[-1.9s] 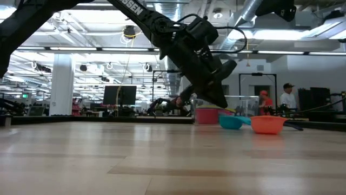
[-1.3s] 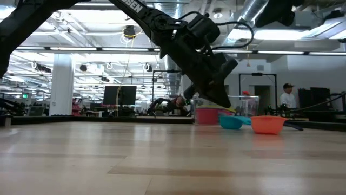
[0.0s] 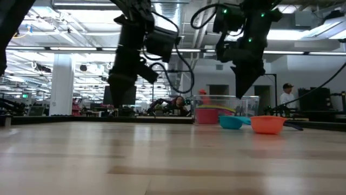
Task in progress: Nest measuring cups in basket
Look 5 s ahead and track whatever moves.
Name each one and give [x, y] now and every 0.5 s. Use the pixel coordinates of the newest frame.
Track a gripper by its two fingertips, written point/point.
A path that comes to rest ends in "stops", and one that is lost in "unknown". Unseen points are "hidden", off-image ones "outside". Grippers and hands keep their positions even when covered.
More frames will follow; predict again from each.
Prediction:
teal measuring cup: [234, 122] [234, 122] [234, 122] [234, 122] [234, 122] [225, 108] [204, 61] [207, 64] [207, 73] [208, 83] [209, 90]
robot's left gripper: [116, 107]/[116, 107] [104, 97]/[104, 97] [113, 94]/[113, 94] [114, 93]/[114, 93] stops
robot's right gripper: [237, 97]/[238, 97] [237, 96]/[238, 97] [237, 107]/[239, 107] [222, 107]/[228, 109] [223, 127]/[230, 127] [216, 118]/[217, 118] [191, 54]/[190, 54] [205, 73]/[205, 73] [207, 77]/[207, 77] [207, 88]/[206, 87] [207, 93]/[206, 92]

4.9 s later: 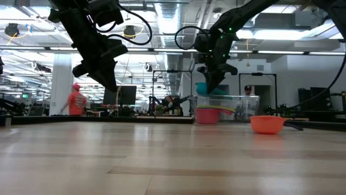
teal measuring cup: [209, 90] [209, 91] [210, 93] [211, 108] [211, 112] stops
robot's right gripper: [207, 92]/[206, 92] [208, 93]/[206, 92] [208, 93]/[206, 92] [213, 94]/[209, 93] [213, 94]/[211, 93] [221, 88]/[220, 87] [226, 59]/[226, 59] [242, 52]/[242, 54] [265, 91]/[264, 93] [257, 110]/[253, 109] [255, 115]/[249, 114]

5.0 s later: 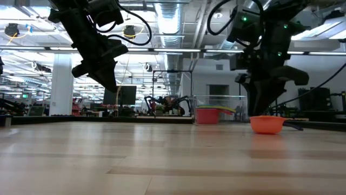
orange measuring cup: [268, 125] [264, 124] [249, 110] [212, 55] [212, 73] [212, 91] [212, 97] [211, 105] [210, 110] stops
robot's right gripper: [255, 115]/[249, 114] [257, 124]/[250, 123] [242, 122]/[241, 121] [204, 42]/[204, 42] [214, 83]/[214, 83] [208, 93]/[208, 93] [206, 96]/[206, 95] [204, 96]/[204, 95] [203, 90]/[203, 89] [223, 64]/[224, 65] [248, 58]/[248, 60]

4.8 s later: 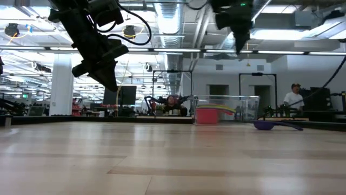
purple measuring cup: [272, 126] [272, 126] [272, 126] [272, 126] [272, 126] [272, 126] [272, 126] [270, 126] [241, 98] [207, 63] [211, 91]
robot's right gripper: [238, 53]/[239, 55] [254, 75]/[255, 77] [256, 107]/[258, 108] [261, 120]/[262, 120] [262, 120]/[262, 119] [261, 120]/[261, 120] [262, 121]/[262, 120] [267, 132]/[264, 130] [234, 105]/[234, 105] [201, 60]/[201, 60] [207, 90]/[207, 90]

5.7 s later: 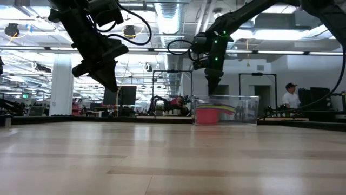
robot's left gripper: [115, 92]/[115, 92] [115, 92]/[115, 92] [116, 91]/[116, 91] [176, 64]/[176, 64] [211, 64]/[211, 64] [221, 84]/[221, 84] [216, 87]/[216, 87] [197, 77]/[197, 77] [163, 72]/[163, 72] [142, 69]/[142, 69] [100, 66]/[100, 66]
robot's right gripper: [208, 94]/[209, 93] [215, 93]/[214, 94] [238, 74]/[238, 76] [238, 26]/[239, 29] [246, 2]/[247, 6] outside outside [251, 5]/[254, 5] [229, 55]/[229, 56] [229, 86]/[228, 86] [223, 80]/[222, 81]

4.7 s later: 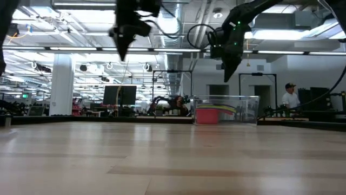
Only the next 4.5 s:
robot's left gripper: [124, 62]/[124, 62] [81, 74]/[81, 74] [80, 74]/[80, 74] [81, 73]/[81, 73] [81, 73]/[81, 73] [82, 72]/[82, 72] stops
robot's right gripper: [225, 81]/[225, 82] [225, 85]/[224, 85] [231, 98]/[231, 98] [229, 103]/[229, 103] [226, 103]/[226, 103] [224, 105]/[224, 105] [226, 106]/[226, 106] [225, 106]/[225, 106] [218, 107]/[218, 107] [218, 107]/[218, 107]

